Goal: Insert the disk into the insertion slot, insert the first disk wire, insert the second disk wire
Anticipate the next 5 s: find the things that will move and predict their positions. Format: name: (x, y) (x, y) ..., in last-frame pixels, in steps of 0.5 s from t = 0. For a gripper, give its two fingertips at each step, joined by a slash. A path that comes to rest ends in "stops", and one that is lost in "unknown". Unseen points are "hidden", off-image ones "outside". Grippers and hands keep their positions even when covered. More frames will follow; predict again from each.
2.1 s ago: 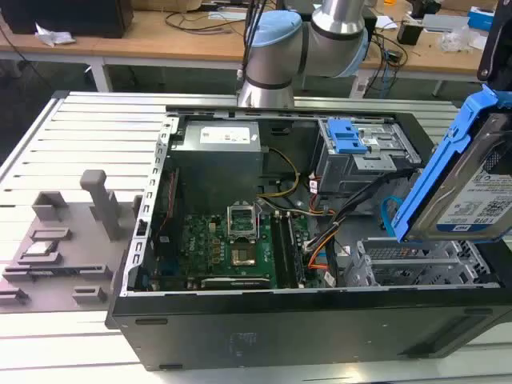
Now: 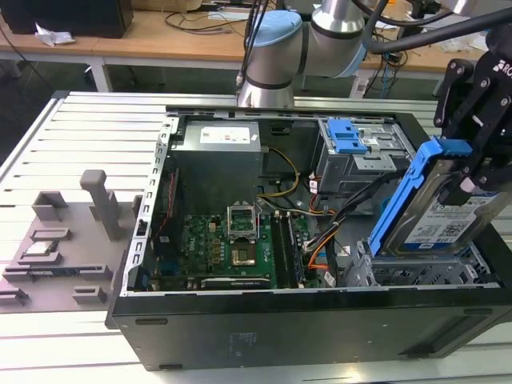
hard disk in blue caddy: (446, 201) (444, 204) (441, 207) (438, 211) (434, 216) (431, 221) (427, 226) (424, 230) (416, 242) (405, 261) (398, 272)
black Robotiq gripper: (446, 201)/(441, 189) (442, 202)/(437, 191) (439, 205)/(434, 194) (436, 209)/(431, 198) (432, 213)/(428, 202) (428, 218)/(424, 207) (425, 222)/(421, 211) (422, 226)/(418, 215) (421, 228)/(414, 216) (421, 229)/(408, 214) (420, 229)/(406, 214)

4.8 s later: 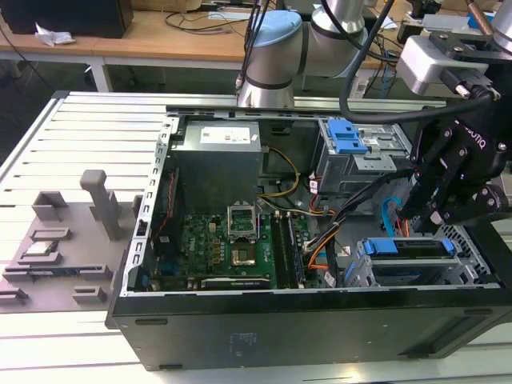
black Robotiq gripper: (421, 230)/(405, 214) (420, 227)/(407, 214) (419, 225)/(409, 214) (418, 223)/(411, 215) (417, 221)/(414, 215) (415, 220)/(411, 214) (413, 218)/(408, 214) (410, 217)/(405, 213) (409, 216)/(402, 212) (413, 216)/(403, 212) (416, 215)/(403, 213)

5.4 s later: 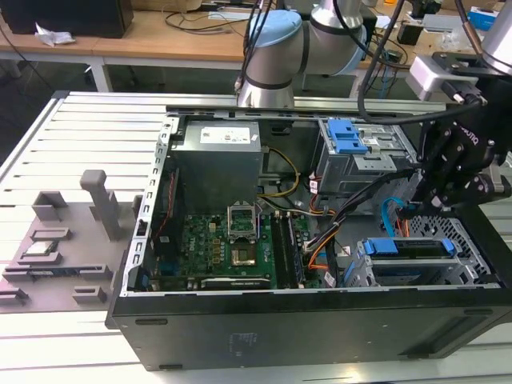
black Robotiq gripper: (418, 215)/(403, 213) (418, 216)/(405, 213) (417, 217)/(407, 214) (417, 218)/(409, 214) (418, 224)/(413, 219) (426, 238)/(423, 234) (426, 242)/(423, 238) stops

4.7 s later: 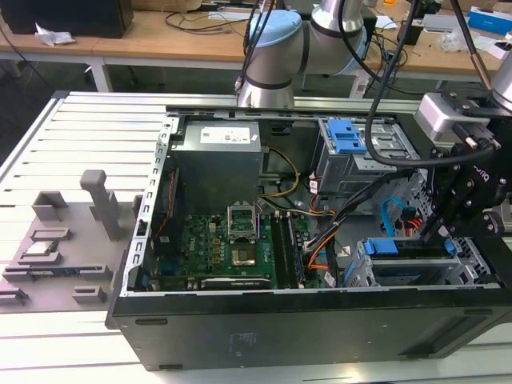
black Robotiq gripper: (427, 243)/(424, 238) (427, 244)/(424, 240) (426, 247)/(422, 242) (436, 226)/(433, 221) (445, 212)/(441, 206) (447, 209)/(441, 202) (448, 211)/(439, 200) (446, 215)/(434, 197) (438, 217)/(426, 199) (423, 220)/(412, 204) (409, 224)/(401, 208)

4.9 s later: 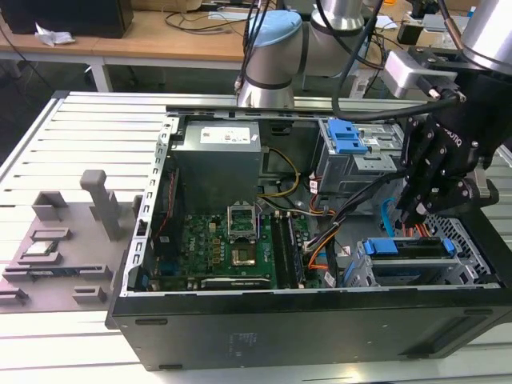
blue SATA data cable: (391, 214) (392, 215) (392, 215) (393, 219) (395, 221) stops
black Robotiq gripper: (409, 224)/(401, 208) (408, 223)/(402, 211) (407, 222)/(404, 217) (409, 231)/(405, 225) (412, 238)/(408, 232) (414, 242)/(410, 235) stops

